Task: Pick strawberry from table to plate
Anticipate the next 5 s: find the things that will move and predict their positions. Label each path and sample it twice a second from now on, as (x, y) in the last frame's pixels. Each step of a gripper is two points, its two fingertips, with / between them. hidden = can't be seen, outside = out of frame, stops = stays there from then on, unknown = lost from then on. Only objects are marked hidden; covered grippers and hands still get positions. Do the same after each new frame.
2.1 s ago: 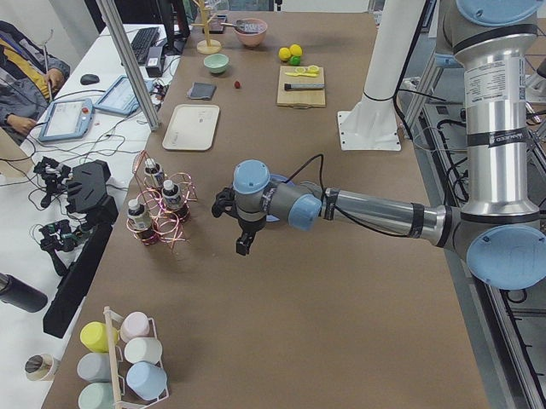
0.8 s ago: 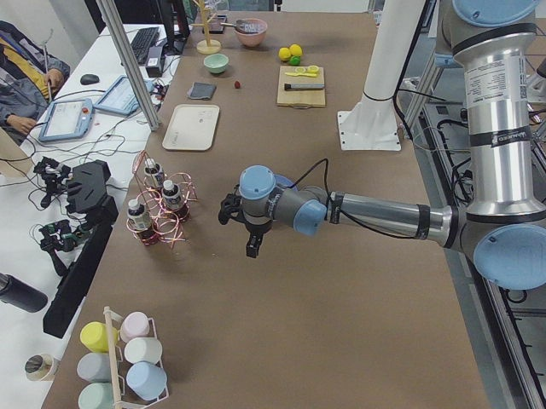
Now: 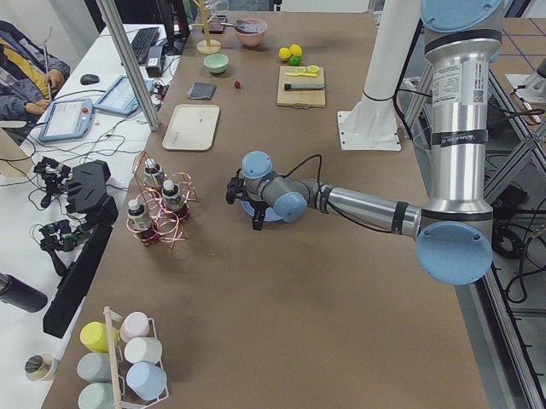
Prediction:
blue plate: (270, 198) (270, 198) (270, 197) (270, 193) (271, 189) (269, 171) (264, 130) (272, 114) (277, 108) (280, 110) (281, 114)
robot's left gripper: (260, 227)/(266, 205) (266, 222)/(271, 203) (268, 226)/(272, 209) (268, 230)/(272, 215) (270, 222)/(270, 220) (270, 191)/(270, 190) (267, 143)/(267, 142) (277, 126)/(277, 126) (285, 125)/(284, 124) (285, 124)/(284, 123) (286, 128)/(286, 127)
robot's right gripper: (279, 12)/(277, 5) (280, 12)/(277, 5) (280, 12)/(278, 6) (280, 12)/(277, 6) (279, 12)/(277, 5) (267, 20)/(266, 15) (252, 46)/(253, 39) (241, 67)/(242, 59) (236, 80)/(237, 72) (236, 87)/(237, 79) (236, 87)/(237, 83)

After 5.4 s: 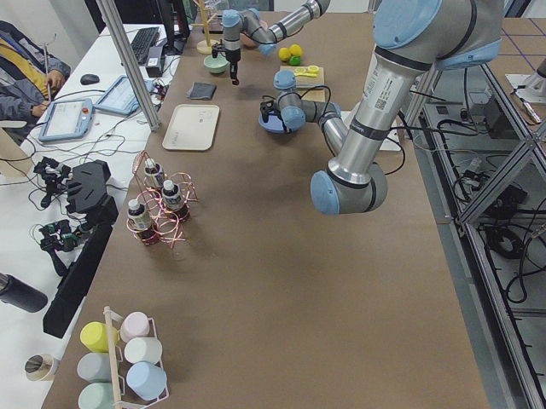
red strawberry: (235, 82) (241, 83) hidden hidden hidden hidden hidden (288, 127) stops
robot's left gripper: (287, 134)/(287, 133) (285, 138)/(284, 133) (275, 138)/(273, 121) (265, 142)/(265, 125) (265, 143)/(264, 126) (266, 146)/(266, 128) (260, 141)/(260, 122) (244, 148)/(248, 129) (229, 185)/(238, 164) (230, 223)/(241, 199) (236, 268)/(247, 239)
robot's right gripper: (235, 84)/(236, 81) (238, 84)/(239, 81) (263, 102)/(264, 99) (282, 121)/(283, 118) (286, 125)/(286, 122) (281, 123)/(282, 114) (254, 82)/(257, 76) (242, 34)/(242, 28) (249, 6)/outside outside outside

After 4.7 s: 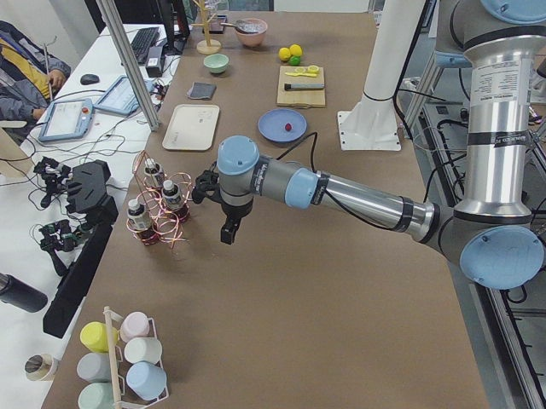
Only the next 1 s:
robot's left gripper: (231, 241)/(243, 215) (242, 277)/(252, 247) (247, 283)/(256, 253)

